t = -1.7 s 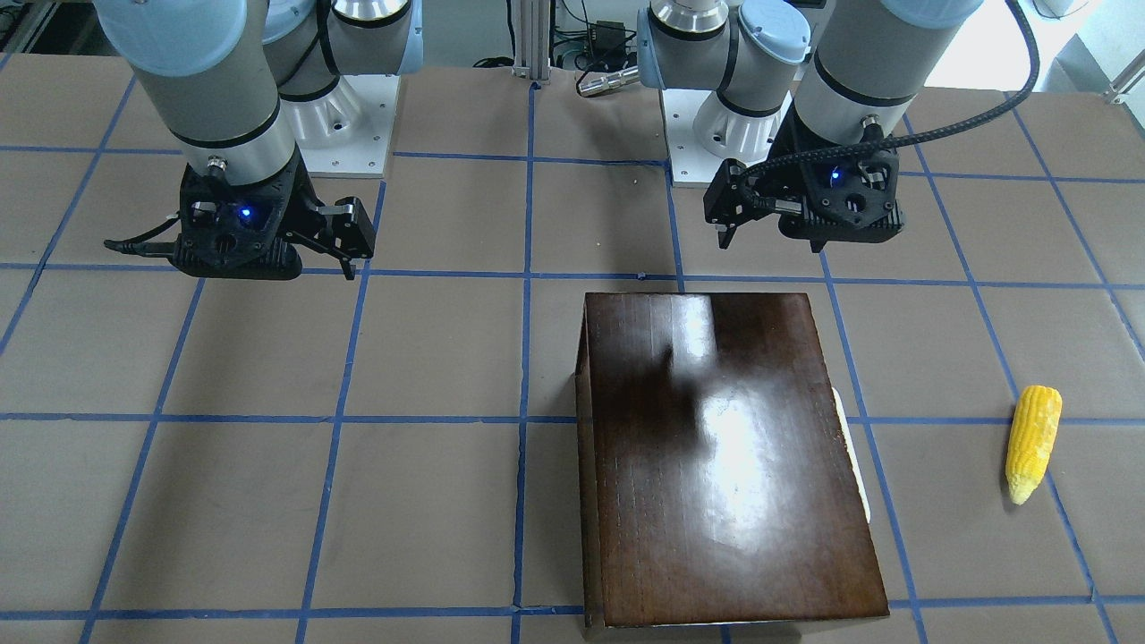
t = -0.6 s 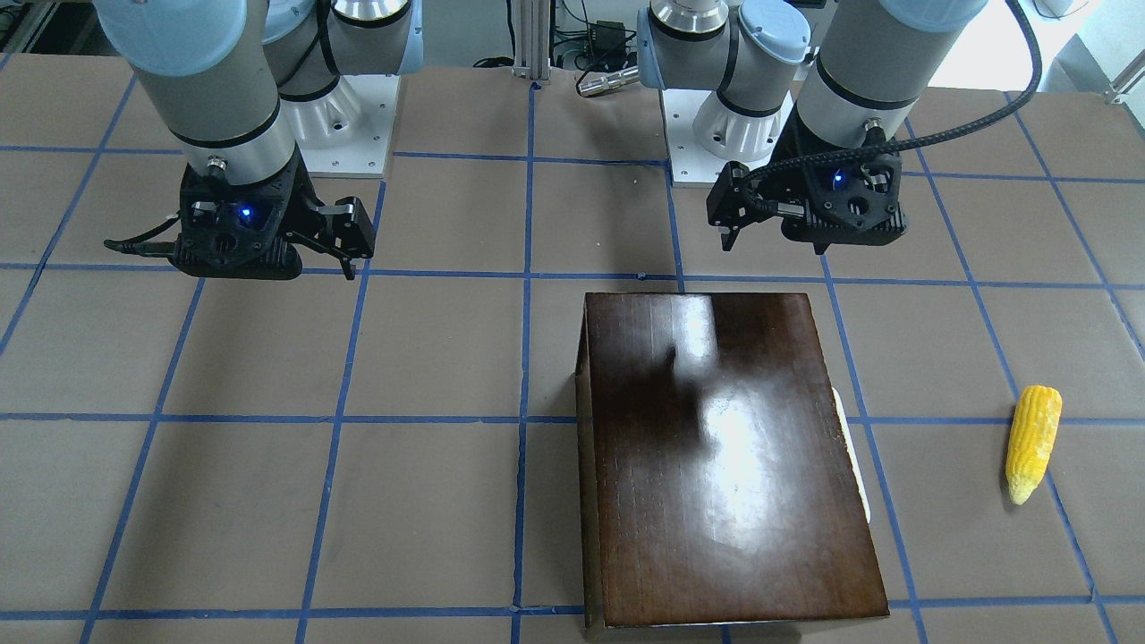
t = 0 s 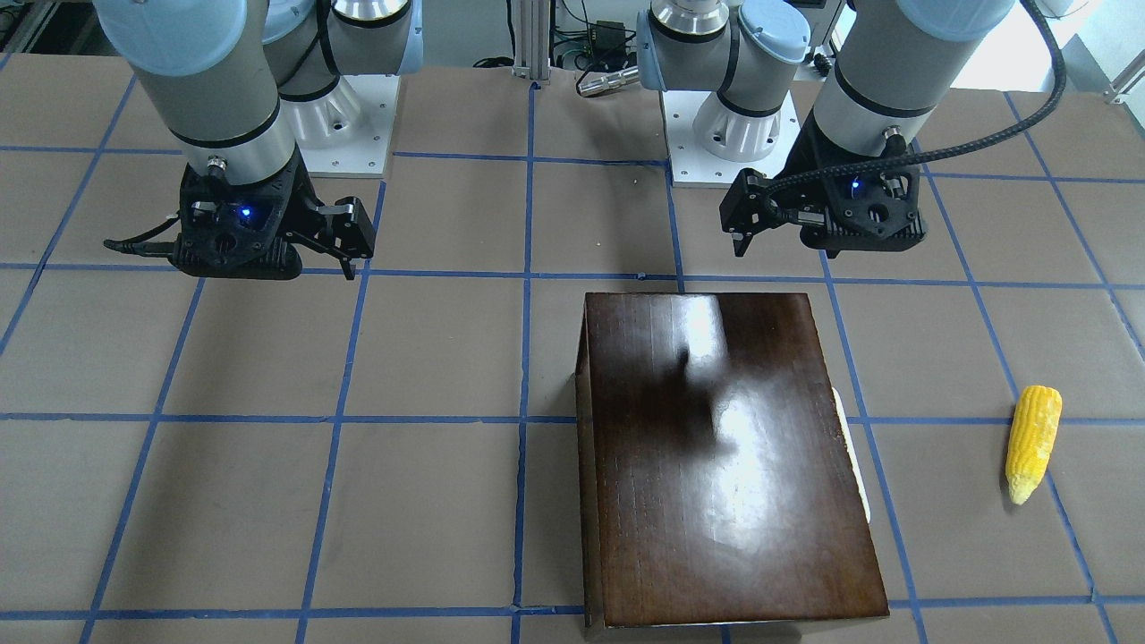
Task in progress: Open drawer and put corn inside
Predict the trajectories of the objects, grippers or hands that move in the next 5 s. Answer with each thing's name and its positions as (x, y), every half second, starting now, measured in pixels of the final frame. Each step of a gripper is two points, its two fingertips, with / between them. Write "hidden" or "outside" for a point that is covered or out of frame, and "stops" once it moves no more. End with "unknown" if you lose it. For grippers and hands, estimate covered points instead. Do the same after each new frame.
robot's left gripper: (822, 253)/(739, 252) (823, 254)/(740, 253) (850, 262)/(768, 265) (931, 291)/(852, 299) (996, 351)/(925, 351) (986, 424)/(923, 416) (942, 449)/(885, 438) (914, 462)/(862, 448) (896, 467)/(845, 453) (884, 471)/(835, 458) (873, 469)/(826, 456)

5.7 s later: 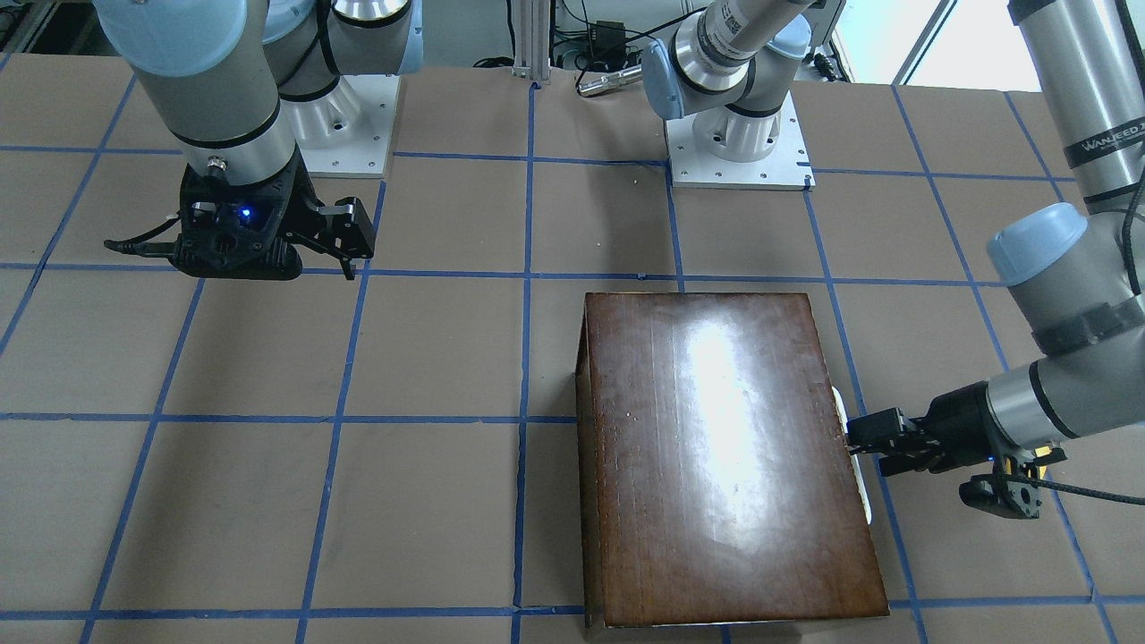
wooden drawer with white handle: (730, 453) (733, 453) (736, 453) (740, 453) (744, 453) (748, 453) (756, 453) (770, 453) (785, 453) (799, 452) (811, 452)
robot's left gripper: (875, 468)/(828, 453) (881, 470)/(833, 452) (886, 470)/(838, 452) (892, 470)/(842, 450) (896, 470)/(846, 450) (902, 474)/(852, 455) (918, 484)/(866, 465) (927, 484)/(875, 465) (943, 482)/(892, 464) (960, 480)/(909, 461) (972, 476)/(920, 456)

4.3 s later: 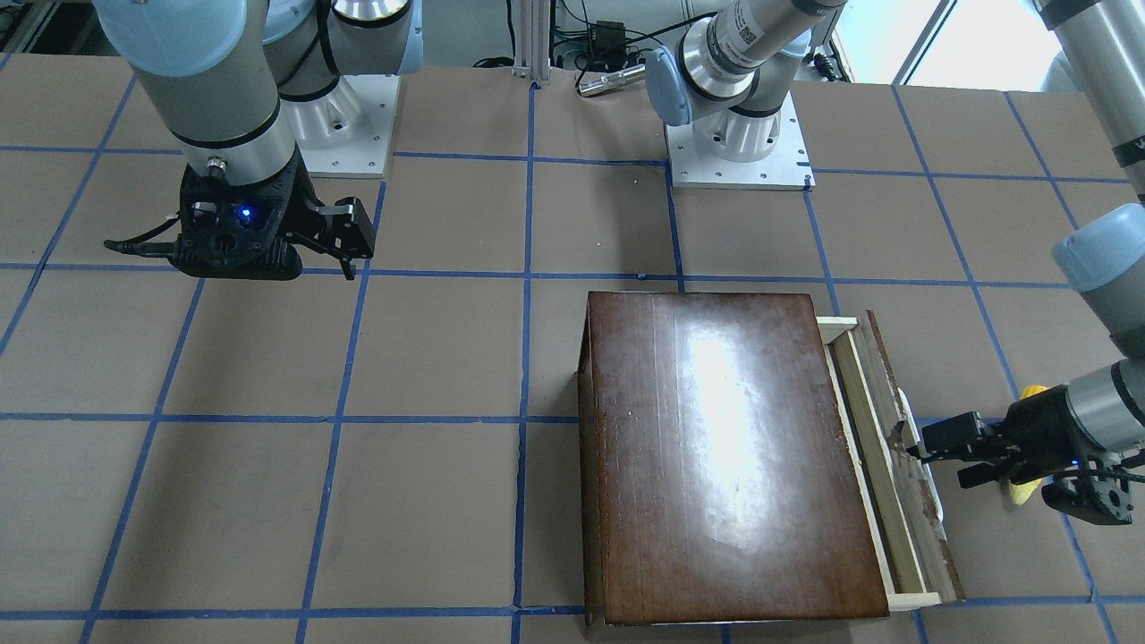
wooden drawer with white handle: (794, 453) (806, 452) (819, 451) (829, 451) stops
robot's left gripper: (954, 480)/(903, 462) (967, 478)/(916, 458) (981, 475)/(929, 454) (993, 475)/(938, 452) (1015, 466)/(959, 444) (1090, 439)/(1027, 417) (1122, 417)/(1058, 389) (1104, 425)/(1039, 394) (1077, 433)/(1016, 400) (1061, 441)/(1003, 407) (1047, 439)/(1010, 416)

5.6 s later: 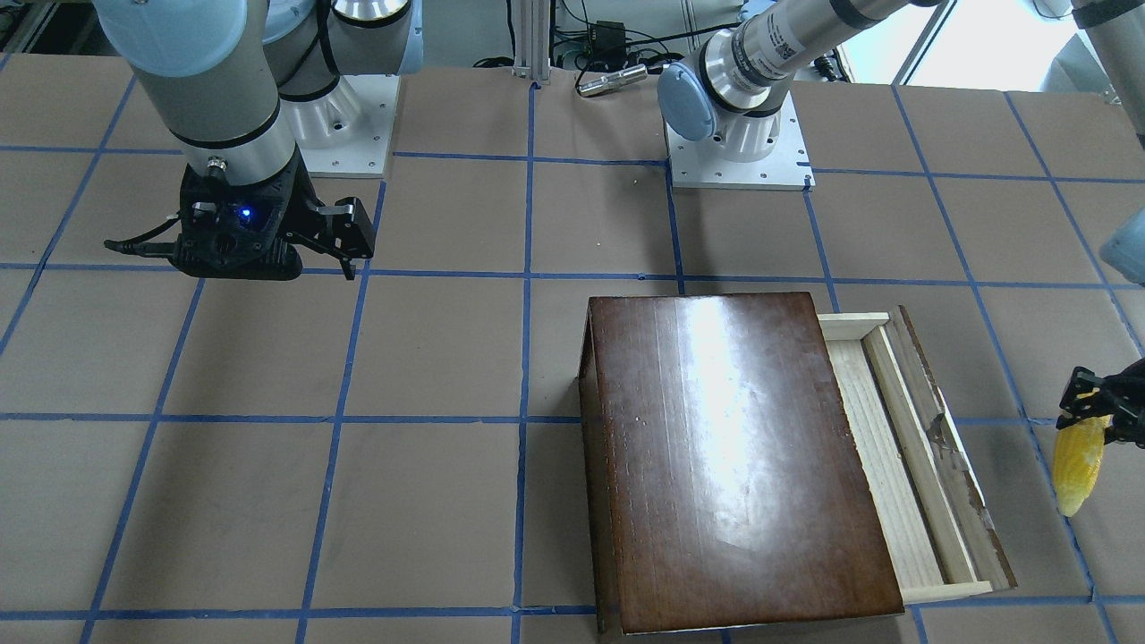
yellow corn cob: (1079, 451) (1111, 443) (1082, 443) (1013, 448) (948, 454) (906, 464) (891, 471) stops
robot's left gripper: (1089, 442)/(1059, 426) (1124, 429)/(1100, 420) (1098, 401)/(1074, 393) (1003, 400)/(980, 396) (938, 426)/(918, 426) (892, 440)/(873, 439) (891, 446)/(850, 444) (929, 430)/(862, 426) (964, 373)/(887, 373) (878, 327)/(793, 332) (793, 293)/(710, 298)

